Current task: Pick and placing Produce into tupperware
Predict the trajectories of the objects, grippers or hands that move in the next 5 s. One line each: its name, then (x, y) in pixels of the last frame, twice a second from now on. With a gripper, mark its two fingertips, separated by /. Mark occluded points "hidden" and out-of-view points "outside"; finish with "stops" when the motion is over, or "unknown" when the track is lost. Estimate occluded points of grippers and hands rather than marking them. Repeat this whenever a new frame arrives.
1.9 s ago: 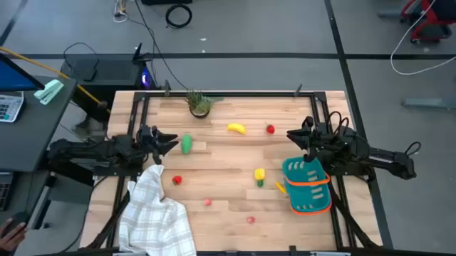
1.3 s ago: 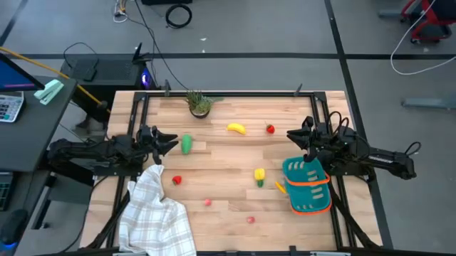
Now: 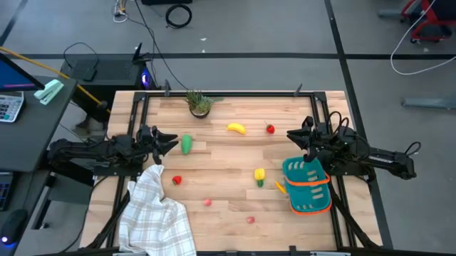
robot's left gripper: (178, 136)/(179, 142) (178, 136)/(179, 143) (176, 133)/(177, 140) (166, 124)/(162, 128) (166, 125)/(162, 128) (168, 127)/(166, 129) (162, 124)/(162, 124) (157, 120)/(156, 121) (157, 120)/(157, 121) (155, 119)/(155, 120) (152, 118)/(152, 118)
robot's right gripper: (287, 135)/(287, 132) (287, 135)/(287, 132) (295, 128)/(293, 126) (307, 118)/(304, 117) (336, 112)/(331, 108) (282, 122)/(282, 121) (299, 175)/(299, 175) (305, 202)/(305, 202) (309, 204)/(309, 204) (308, 180)/(308, 180) (305, 149)/(305, 149)

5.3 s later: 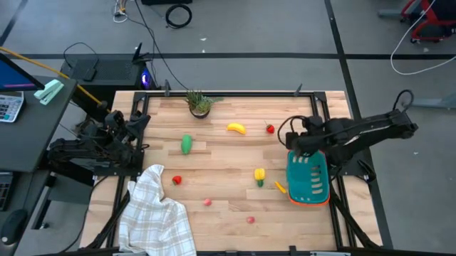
robot's left gripper: (151, 117)/(151, 117) (168, 120)/(168, 121) (174, 110)/(176, 117) (175, 108)/(177, 115) (177, 109)/(178, 116) (181, 111)/(183, 118) stops
robot's right gripper: (301, 139)/(301, 139) (294, 130)/(294, 129) (272, 156)/(275, 150) (268, 190)/(270, 183) (272, 190)/(274, 183) (278, 191)/(280, 184) (278, 188)/(280, 181) (278, 190)/(279, 185) (269, 178)/(269, 178) (271, 190)/(274, 183) (275, 194)/(277, 187)

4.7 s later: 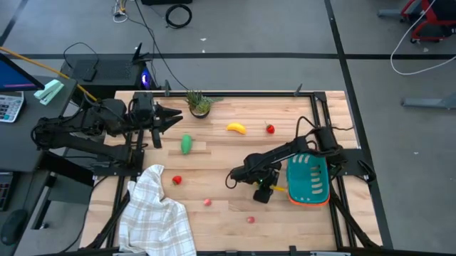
thin yellow toy vegetable: (279, 188) (279, 188) (271, 188) (279, 160) (297, 167) (296, 180) (297, 188) (292, 188) stops
robot's left gripper: (183, 112)/(184, 117) (182, 112)/(184, 117) (183, 112)/(184, 117) (183, 113)/(183, 116) (183, 112)/(184, 114) (183, 112)/(184, 115) (184, 112)/(184, 115) (186, 110)/(187, 113) (202, 108)/(207, 114) (172, 130)/(179, 132) (178, 133)/(189, 136)
robot's right gripper: (273, 194)/(276, 185) (275, 192)/(276, 188) (270, 187)/(270, 187) (280, 152)/(280, 151) (299, 166)/(300, 166) (296, 179)/(296, 178) (295, 184)/(301, 182) (276, 161)/(281, 158) (271, 128)/(276, 124) (271, 124)/(277, 120) (272, 120)/(277, 115)

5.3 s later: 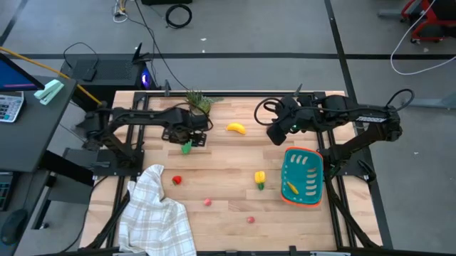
thin yellow toy vegetable: (292, 188) (292, 188) (292, 188) (292, 188) (292, 188) (292, 188) (292, 188) (292, 188) (292, 188) (297, 179) (301, 169)
green toy cucumber: (186, 144) (186, 144) (185, 144) (185, 144) (188, 142) (206, 136) (249, 132) (278, 154) (304, 181) (305, 187) (306, 192)
robot's left gripper: (181, 143)/(193, 145) (181, 144)/(193, 145) (178, 144)/(190, 146) (182, 142)/(193, 144) (183, 142)/(192, 145) (208, 132)/(215, 136) (249, 128)/(254, 135) (286, 167)/(287, 177) (304, 178)/(305, 188) stops
robot's right gripper: (272, 120)/(277, 115) (273, 122)/(278, 117) (273, 122)/(278, 117) (273, 122)/(278, 117) (273, 122)/(278, 117) (276, 113)/(281, 108) (301, 76)/(308, 72) (303, 83)/(310, 79) (302, 89)/(308, 85) stops

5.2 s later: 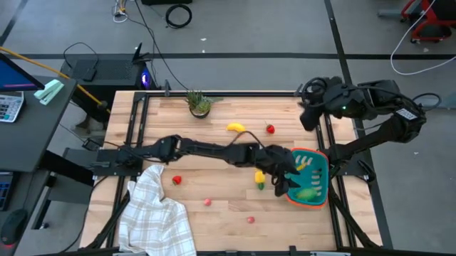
yellow toy banana: (237, 128) (237, 128) (237, 128) (237, 128) (237, 128) (237, 128) (237, 128) (237, 130) (234, 136) (229, 145) (238, 150)
robot's left gripper: (298, 173)/(299, 185) (255, 141)/(257, 151) (224, 115)/(228, 122) (232, 115)/(230, 125) (240, 118)/(236, 128) (238, 122)/(235, 132) (237, 121)/(235, 130) (237, 124)/(235, 133) (234, 133)/(233, 140) (234, 145)/(232, 151) (236, 141)/(235, 148)
robot's right gripper: (297, 104)/(302, 98) (282, 142)/(284, 136) (268, 160)/(271, 154) (265, 158)/(269, 153) (263, 155)/(267, 150) stops

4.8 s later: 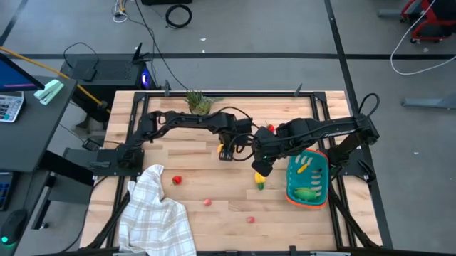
yellow toy banana: (227, 147) (253, 154) (279, 161) (300, 169) (298, 181) (298, 183) (297, 176) (296, 169) stops
robot's left gripper: (232, 144)/(231, 150) (250, 145)/(250, 152) (293, 153)/(294, 161) (307, 165)/(307, 172) (303, 176)/(303, 183) (301, 176)/(302, 184) (302, 172)/(303, 180) (303, 149)/(304, 157) (281, 122)/(282, 132) (236, 88)/(236, 101) (198, 74)/(198, 89)
robot's right gripper: (263, 155)/(267, 150) (272, 142)/(276, 137) (302, 99)/(306, 96) (300, 103)/(303, 98) (299, 107)/(302, 102) (299, 110)/(301, 105) (299, 113)/(302, 108) (302, 121)/(304, 115) (291, 117)/(296, 108) (271, 111)/(280, 105) (263, 118)/(271, 112)

